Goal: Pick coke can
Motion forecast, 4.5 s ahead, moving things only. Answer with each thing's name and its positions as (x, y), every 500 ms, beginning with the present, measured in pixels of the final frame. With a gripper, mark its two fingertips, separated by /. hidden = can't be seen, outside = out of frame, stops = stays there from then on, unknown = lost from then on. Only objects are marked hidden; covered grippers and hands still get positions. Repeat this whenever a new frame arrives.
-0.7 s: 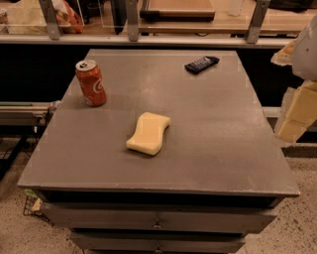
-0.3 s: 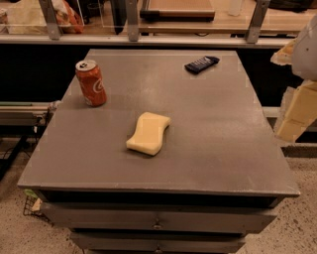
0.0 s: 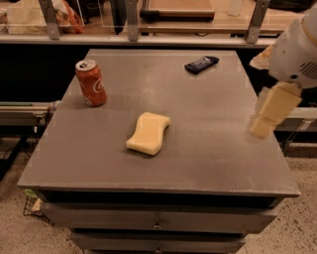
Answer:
robot gripper with beige fingers: (253, 138)/(252, 63) (201, 123)/(209, 57) (181, 116)/(193, 53) (168, 112)/(183, 50) (142, 106)/(161, 50) (122, 99)/(146, 48) (106, 97)/(134, 53) (90, 95)/(118, 56) (77, 95)/(104, 62) (80, 90)/(93, 71)

